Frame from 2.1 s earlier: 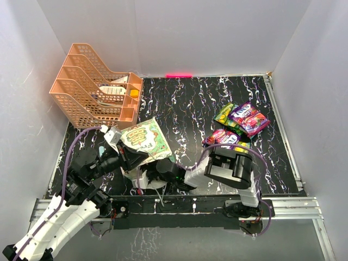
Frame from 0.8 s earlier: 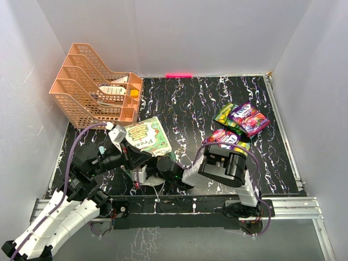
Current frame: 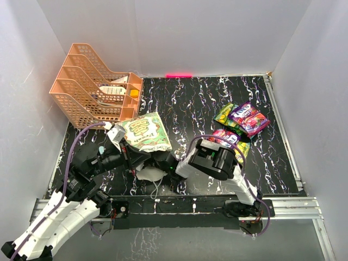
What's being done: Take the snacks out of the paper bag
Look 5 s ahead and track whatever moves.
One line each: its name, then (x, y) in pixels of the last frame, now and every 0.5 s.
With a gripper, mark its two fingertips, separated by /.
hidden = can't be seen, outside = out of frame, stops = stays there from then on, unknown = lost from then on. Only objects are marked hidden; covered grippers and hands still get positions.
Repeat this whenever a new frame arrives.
green patterned paper bag: (146, 144) (149, 149) (149, 149) (150, 149) (150, 148) (151, 149) (152, 149) (150, 147) (148, 146) (147, 144) (146, 143)
robot's left gripper: (151, 154)/(151, 154) (144, 145)/(145, 145) (145, 148)/(145, 149) (151, 153)/(151, 153) (150, 148)/(150, 149) (159, 159)/(160, 159) (161, 153)/(161, 153) (162, 150)/(162, 150) (164, 147)/(165, 147) (165, 151)/(166, 151) (166, 151)/(166, 151)
robot's right gripper: (138, 151)/(138, 141) (141, 168)/(141, 154) (144, 156)/(145, 154) (145, 153)/(145, 151) (149, 171)/(149, 162) (161, 178)/(166, 169) (150, 161)/(157, 160) (150, 158)/(155, 159) (142, 160)/(148, 159) (135, 153)/(142, 151) (134, 153)/(142, 154)

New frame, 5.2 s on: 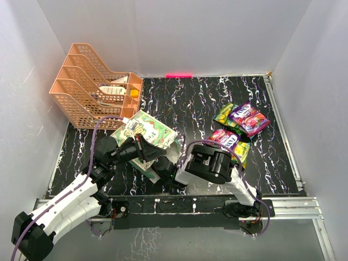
robot's left gripper: (166, 151)/(166, 151) (166, 152)/(167, 152) (160, 149)/(160, 150) (149, 147)/(150, 147) (151, 151)/(152, 152) (157, 153)/(157, 153) (160, 152)/(160, 152) (163, 153)/(164, 153) (153, 150)/(153, 150) (146, 144)/(147, 144) (142, 138)/(143, 138)
robot's right gripper: (131, 151)/(139, 152) (127, 144)/(133, 145) (137, 147)/(138, 147) (145, 154)/(146, 154) (139, 148)/(143, 149) (136, 149)/(142, 151) (130, 142)/(136, 145) (126, 139)/(129, 141) (134, 141)/(135, 142) (139, 152)/(139, 153) (149, 158)/(150, 158)

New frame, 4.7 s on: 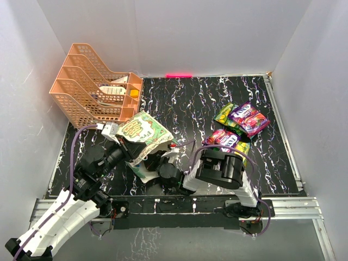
green patterned paper bag: (146, 145) (142, 147) (140, 148) (139, 148) (140, 148) (141, 147) (144, 147) (145, 148) stops
blue M&M's packet: hidden (159, 156) hidden (221, 139) (223, 140) (222, 138) (222, 134) stops
robot's left gripper: (145, 143)/(145, 143) (140, 136)/(140, 136) (134, 135)/(134, 135) (135, 134)/(135, 133) (137, 134)/(137, 134) (140, 134)/(141, 134) (143, 132)/(143, 132) (151, 133)/(152, 133) (154, 135)/(155, 135) (160, 141)/(160, 141) (163, 144)/(163, 144)
robot's right gripper: (142, 154)/(143, 154) (161, 154)/(162, 153) (203, 136)/(204, 136) (230, 117)/(231, 117) (230, 132)/(231, 131) (222, 131)/(228, 129) (190, 138)/(198, 137) (151, 165)/(156, 163) (141, 161)/(144, 160) (136, 157)/(138, 157) (132, 158)/(138, 157)

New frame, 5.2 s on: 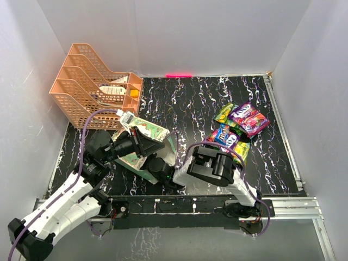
green patterned paper bag: (145, 150) (144, 152) (142, 152) (138, 152) (137, 153) (140, 153) stops
robot's left gripper: (164, 144)/(164, 144) (169, 144)/(169, 144) (171, 143)/(171, 143) (171, 142)/(172, 142) (166, 141)/(167, 141) (153, 142)/(153, 142) (143, 141)/(144, 141) (144, 141)/(145, 141) (150, 141)/(150, 141) (159, 138)/(160, 139) (168, 147)/(168, 148)
robot's right gripper: (129, 155)/(136, 154) (121, 158)/(129, 156) (116, 156)/(126, 153) (109, 154)/(119, 150) (117, 152)/(118, 151) (141, 152)/(142, 151) (150, 161)/(153, 159) (166, 163)/(178, 159) (165, 167)/(173, 169) (159, 170)/(159, 170) (149, 164)/(150, 164)

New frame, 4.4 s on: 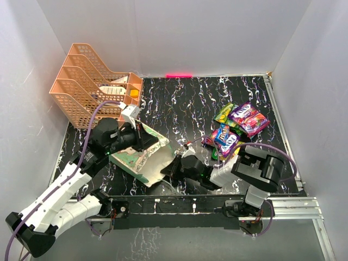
green patterned paper bag: (142, 152) (142, 151) (142, 149) (139, 145) (138, 145) (139, 149) (142, 157) (141, 157) (139, 155) (133, 153) (134, 154)
robot's left gripper: (158, 139)/(158, 139) (168, 146)/(168, 146) (166, 156)/(166, 156) (170, 157)/(170, 158) (171, 157)/(171, 157) (167, 161)/(167, 161) (158, 163)/(158, 163) (154, 163)/(155, 163) (154, 161)/(154, 162) (150, 158)/(150, 159) (153, 155)/(154, 155)
robot's right gripper: (161, 171)/(162, 171) (147, 163)/(148, 164) (162, 169)/(163, 169) (160, 160)/(161, 160) (155, 159)/(155, 159) (164, 162)/(167, 162) (171, 161)/(180, 158) (162, 182)/(163, 170) (142, 174)/(143, 163) (134, 171)/(138, 159) (133, 164)/(137, 156)

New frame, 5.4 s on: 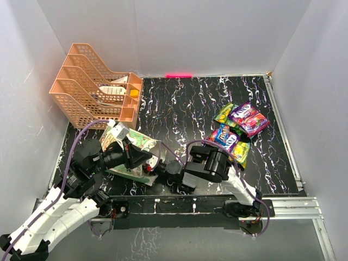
green patterned paper bag: (133, 156) (129, 161) (126, 168) (126, 169) (131, 165) (136, 161) (136, 157) (130, 158) (126, 162) (122, 171) (122, 172)
robot's left gripper: (152, 154)/(152, 154) (161, 151)/(161, 152) (164, 148)/(165, 149) (165, 149)/(165, 149) (154, 153)/(155, 154) (146, 157)/(147, 157) (151, 152)/(152, 152) (160, 149)/(161, 149) (165, 144)/(165, 144) (165, 142)/(165, 143) (160, 143)/(160, 143)
robot's right gripper: (138, 163)/(141, 157) (126, 167)/(131, 154) (118, 179)/(121, 161) (127, 161)/(128, 158) (156, 156)/(157, 155) (142, 168)/(143, 167) (130, 169)/(133, 163) (120, 168)/(127, 156) (110, 167)/(118, 153) (116, 175)/(121, 161) (122, 170)/(123, 168)

